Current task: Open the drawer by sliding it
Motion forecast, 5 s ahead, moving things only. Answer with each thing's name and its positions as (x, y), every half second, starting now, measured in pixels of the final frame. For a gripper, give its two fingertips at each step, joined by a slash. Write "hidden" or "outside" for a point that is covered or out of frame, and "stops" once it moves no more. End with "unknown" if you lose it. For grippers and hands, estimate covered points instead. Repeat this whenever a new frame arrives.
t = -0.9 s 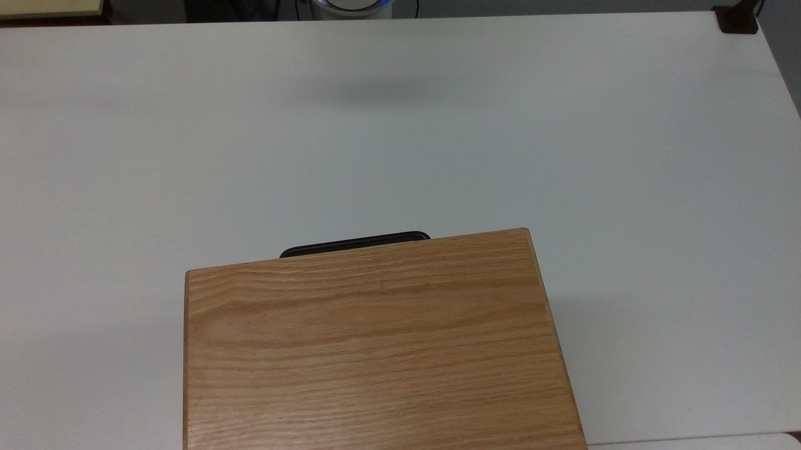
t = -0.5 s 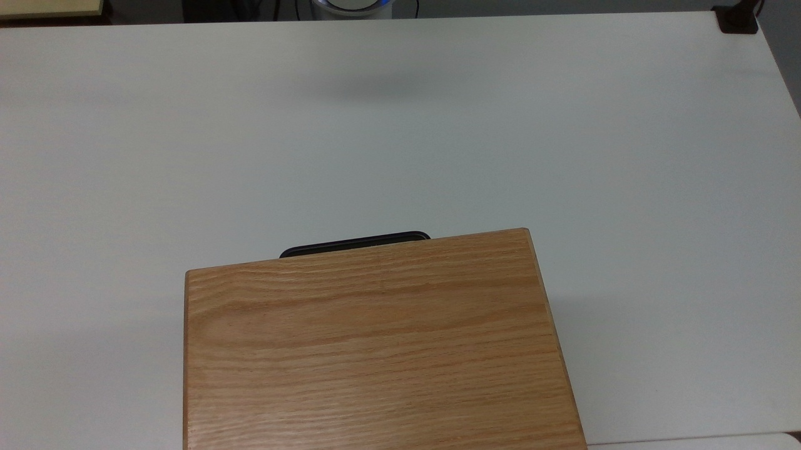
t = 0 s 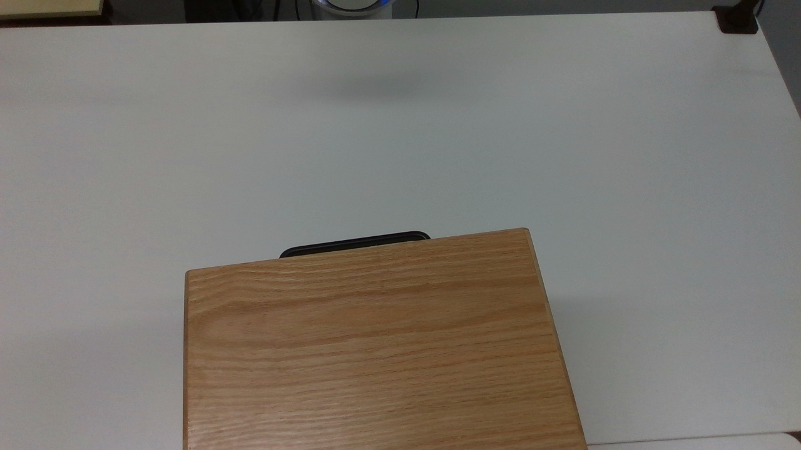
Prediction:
wooden drawer with black handle: (374, 359) (374, 359) (374, 359) (374, 359) (374, 359) (374, 359) (373, 355) (365, 298) (351, 224) (344, 178) (343, 172)
gripper: outside (241, 25)/(312, 31) (254, 112)/(316, 133) (293, 170)/(310, 210) (339, 215)/(348, 248) (350, 243)/(354, 256) (351, 245)/(352, 252) (345, 194)/(347, 200) (330, 119)/(333, 124) (322, 78)/(328, 84) (308, 11)/(353, 27)

